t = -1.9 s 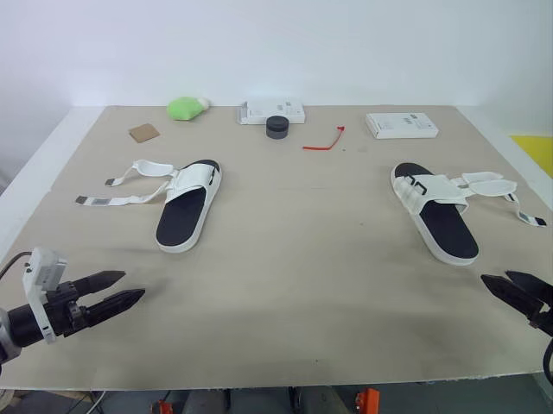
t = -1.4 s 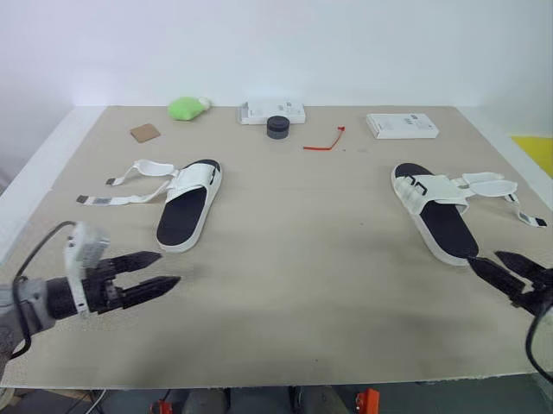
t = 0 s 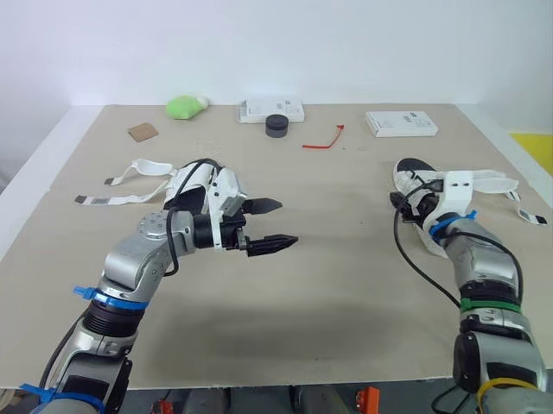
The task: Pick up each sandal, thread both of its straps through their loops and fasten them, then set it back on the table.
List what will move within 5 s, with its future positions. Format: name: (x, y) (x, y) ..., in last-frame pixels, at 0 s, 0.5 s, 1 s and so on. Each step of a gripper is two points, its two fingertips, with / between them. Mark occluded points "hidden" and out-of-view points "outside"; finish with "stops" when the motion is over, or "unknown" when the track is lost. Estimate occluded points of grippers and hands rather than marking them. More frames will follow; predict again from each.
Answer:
white and black strap sandal: (445, 201) (398, 224) (351, 247) (311, 263) (305, 254) (306, 243) (308, 239) (308, 240) (308, 245) (309, 250) (308, 251)
left gripper: (283, 205)/(299, 238) (265, 204)/(280, 236) (246, 203)/(262, 233) (232, 203)/(248, 231) (236, 205)/(252, 233) (238, 214)/(254, 246) (243, 224)/(252, 251) (252, 231)/(253, 234) (261, 240)/(261, 244) (270, 250)/(270, 254) (274, 250)/(273, 255)
right gripper: (391, 195)/(413, 186) (365, 232)/(383, 219) (339, 269)/(353, 252) (317, 296)/(328, 275) (312, 282)/(323, 263) (308, 270)/(321, 253) (307, 264)/(321, 248) (306, 267)/(321, 249) (306, 272)/(321, 255) (307, 278)/(321, 260) (305, 279)/(320, 261)

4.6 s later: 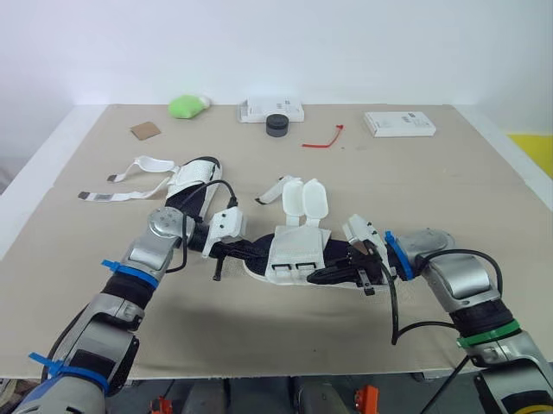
left gripper: (272, 252)/(271, 256) (275, 249)/(273, 255) (270, 259)/(268, 265) (275, 258)/(274, 263) (276, 253)/(276, 257) (274, 254)/(274, 258) (274, 255)/(273, 259) (275, 257)/(274, 261) (275, 259)/(275, 264) stops
right gripper: (307, 279)/(321, 261) (305, 279)/(320, 261) (303, 274)/(318, 257) (307, 272)/(321, 255) (307, 273)/(321, 256) (305, 274)/(320, 257) (305, 275)/(320, 258) (308, 254)/(319, 240) (311, 227)/(318, 218) (314, 199)/(317, 196) (305, 196)/(308, 194)

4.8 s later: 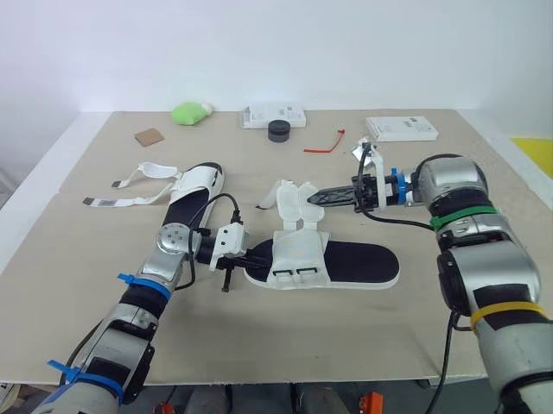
white and black strap sandal: (314, 254) (314, 254) (314, 254) (316, 258) (318, 261) (320, 262) (321, 262) stops
right gripper: (307, 200)/(309, 198) (302, 191)/(305, 189) (304, 191)/(306, 189) (303, 242)/(308, 234) (332, 279)/(321, 248) (329, 231)/(329, 221) (324, 216)/(328, 217) (318, 223)/(322, 225) (317, 223)/(320, 224) (316, 232)/(319, 231) (316, 246)/(319, 244)

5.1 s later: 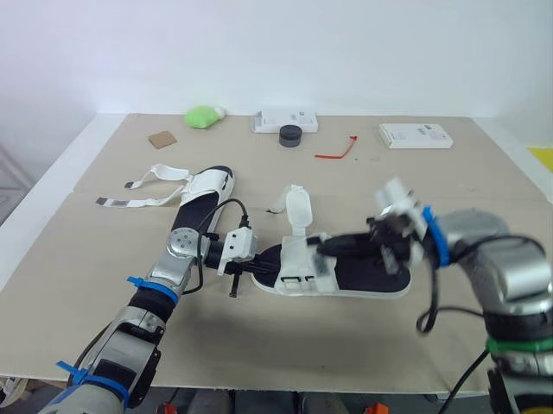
right gripper: (316, 249)/(319, 247) (314, 300)/(315, 297) (345, 371)/(326, 316) (358, 383)/(350, 346) (333, 358)/(337, 331) (315, 344)/(323, 330) (311, 324)/(314, 321) (313, 274)/(316, 272) (313, 249)/(316, 247) (313, 254)/(316, 251) (314, 257)/(316, 254)

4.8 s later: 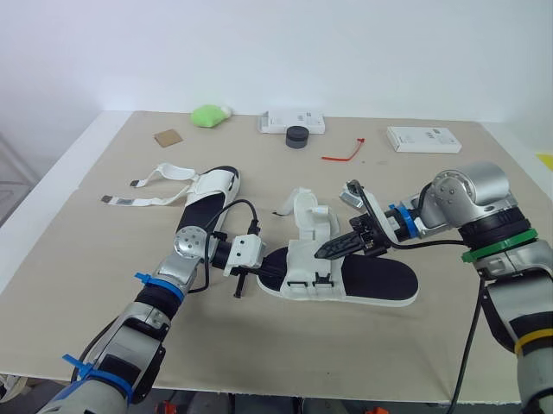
right gripper: (314, 256)/(316, 254) (314, 257)/(317, 255) (314, 255)/(317, 252) (314, 254)/(317, 251) (315, 255)/(318, 252) (316, 257)/(319, 254) (316, 260)/(319, 257) (322, 270)/(325, 267) (321, 269)/(323, 267) (317, 269)/(319, 266) (322, 270)/(325, 268)

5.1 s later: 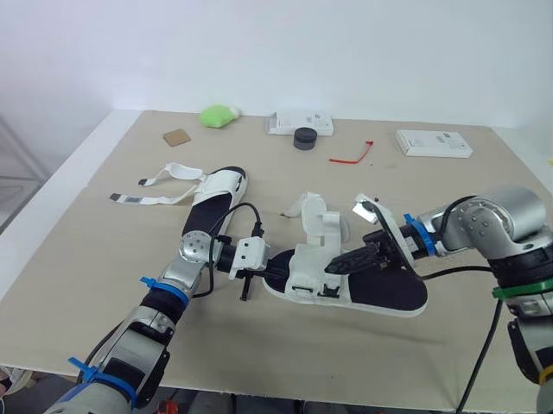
right gripper: (324, 271)/(327, 268) (318, 270)/(320, 268) (313, 270)/(315, 267) (315, 251)/(318, 248) (316, 269)/(319, 267) (315, 260)/(318, 258) (318, 268)/(321, 266) (318, 293)/(321, 290) (328, 305)/(332, 295) (338, 317)/(342, 301) (348, 329)/(352, 306)

